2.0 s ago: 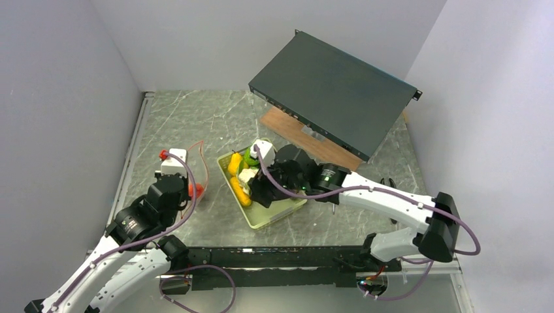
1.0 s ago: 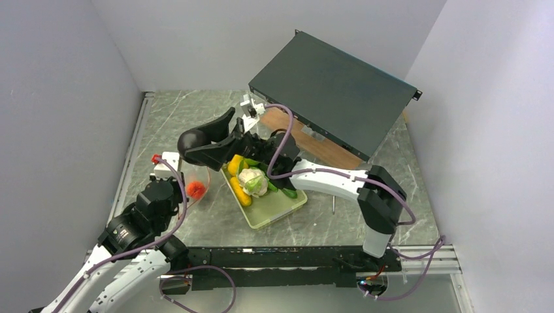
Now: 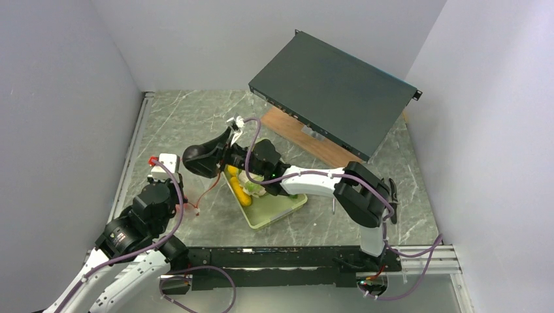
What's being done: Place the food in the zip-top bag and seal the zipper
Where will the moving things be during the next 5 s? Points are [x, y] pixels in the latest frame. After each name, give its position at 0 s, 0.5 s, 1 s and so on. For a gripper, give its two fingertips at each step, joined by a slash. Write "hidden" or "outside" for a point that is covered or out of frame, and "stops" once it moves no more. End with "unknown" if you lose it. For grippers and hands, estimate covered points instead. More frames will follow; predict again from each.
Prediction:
dark purple eggplant: [197, 158] [195, 196] [193, 201] [194, 197] [194, 196] [195, 196] [196, 197] [194, 194] [192, 187] [195, 182] [191, 180]
red-orange round fruit: [180, 205] [181, 208] [179, 209] [179, 208] [180, 208] [181, 210] [182, 215] [185, 220] [185, 217] [184, 207] [181, 205]
robot's left gripper: [180, 176]/[180, 176] [181, 176]/[181, 176] [181, 176]/[181, 176] [181, 176]/[181, 176] [181, 176]/[181, 176] [181, 176]/[181, 176] [171, 174]/[171, 174] [195, 193]/[195, 193] [188, 184]/[188, 184] [178, 175]/[178, 175] [176, 180]/[176, 180]
robot's right gripper: [186, 161]/[196, 148] [187, 162]/[202, 149] [193, 163]/[211, 150] [220, 181]/[241, 167] [218, 208]/[234, 200] [217, 207]/[223, 205] [213, 185]/[213, 185] [221, 189]/[221, 189] [218, 177]/[218, 177] [229, 179]/[245, 170] [273, 192]/[289, 179]

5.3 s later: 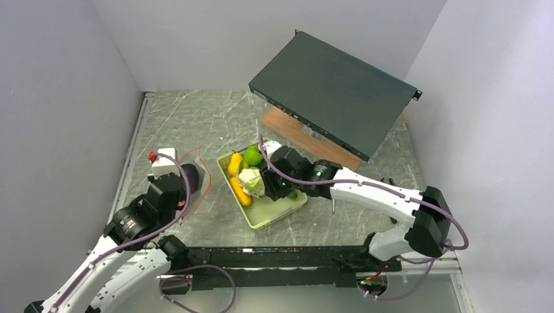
yellow pear: [235, 164] [235, 165] [235, 166] [236, 166] [237, 167] [237, 168] [238, 168] [242, 169] [241, 169] [218, 169] [199, 172]
round green fruit: [253, 156] [253, 156] hidden hidden hidden hidden hidden hidden hidden [241, 169] hidden
white cauliflower with green leaves: [253, 182] [253, 183] [255, 184] [263, 190] [270, 195] stops
robot's right gripper: [266, 193]/[273, 189] [238, 181]/[245, 176] [239, 174]/[248, 169] [261, 190]/[270, 184] [252, 174]/[269, 164] [238, 165]/[252, 158] [230, 159]/[242, 153] [236, 160]/[239, 158] [245, 152]/[250, 151] [215, 164]/[219, 163] [202, 159]/[207, 159]

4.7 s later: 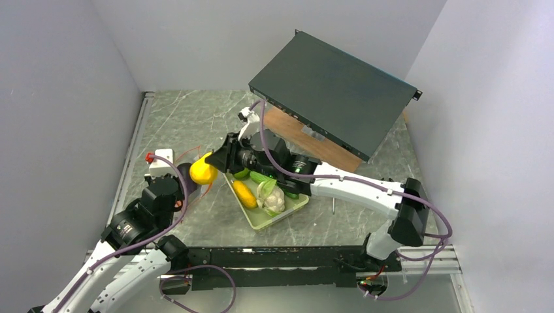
yellow pear: [203, 170] [197, 174] [191, 189] [188, 198] [188, 194] stops
robot's right gripper: [208, 158]/[212, 157] [200, 164]/[204, 163] [187, 180]/[192, 178] [182, 188]/[190, 186] [179, 196]/[194, 191] [206, 191]/[221, 183] [246, 188]/[258, 180] [244, 183]/[253, 176] [243, 190]/[252, 183] [236, 193]/[246, 186] [234, 193]/[244, 186]

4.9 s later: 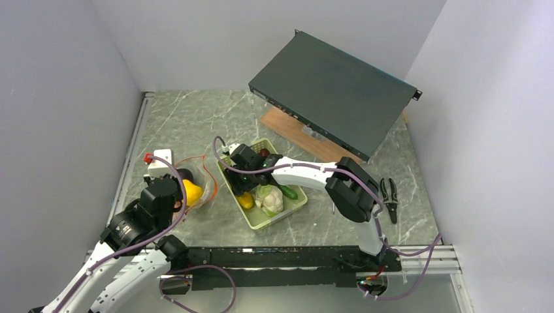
yellow pear: [190, 193] [191, 193] [191, 193] [191, 193] [190, 194] [188, 195] [187, 197] [185, 200] stops
long yellow squash: [242, 195] [246, 194] [245, 180] [218, 187] [200, 192] [196, 186] [196, 182] [193, 183] [195, 187] stops
robot's right gripper: [235, 193]/[245, 186] [240, 190]/[248, 184] [242, 172]/[252, 167] [219, 184]/[227, 179] [192, 189]/[200, 184] [190, 179]/[199, 174] [189, 177]/[198, 172] [189, 178]/[203, 171] [210, 175]/[224, 166] [244, 177]/[261, 166] [252, 179]/[263, 168]

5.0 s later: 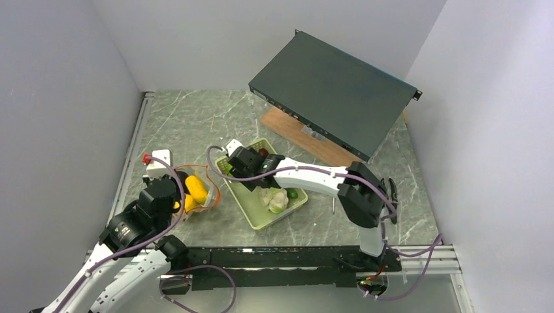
light green bumpy gourd: hidden hidden hidden hidden hidden [222, 173] [200, 189] [194, 195] [189, 192] stops
robot's right gripper: [251, 180]/[262, 169] [253, 183]/[261, 172] [254, 182]/[260, 173] [251, 169]/[258, 161] [245, 158]/[254, 151] [219, 170]/[226, 165] [196, 187]/[202, 182] [189, 196]/[195, 190] [184, 188]/[192, 183] [182, 178]/[191, 180] [179, 178]/[192, 182]

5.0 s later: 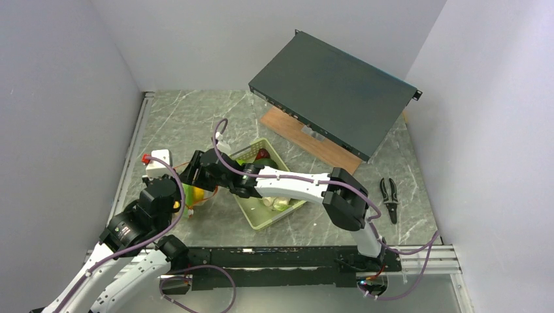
round green fruit: [238, 169] [238, 169] hidden [238, 169] [238, 169] [239, 169] [241, 169] [247, 171] [234, 169] [205, 182] [190, 185]
robot's right gripper: [179, 178]/[192, 182] [185, 183]/[198, 185] [197, 184]/[209, 178] [236, 177]/[251, 165] [241, 167]/[259, 159] [233, 168]/[251, 159] [234, 171]/[248, 164] [243, 174]/[256, 167] [232, 173]/[246, 165] [202, 195]/[213, 183] [187, 191]/[199, 181]

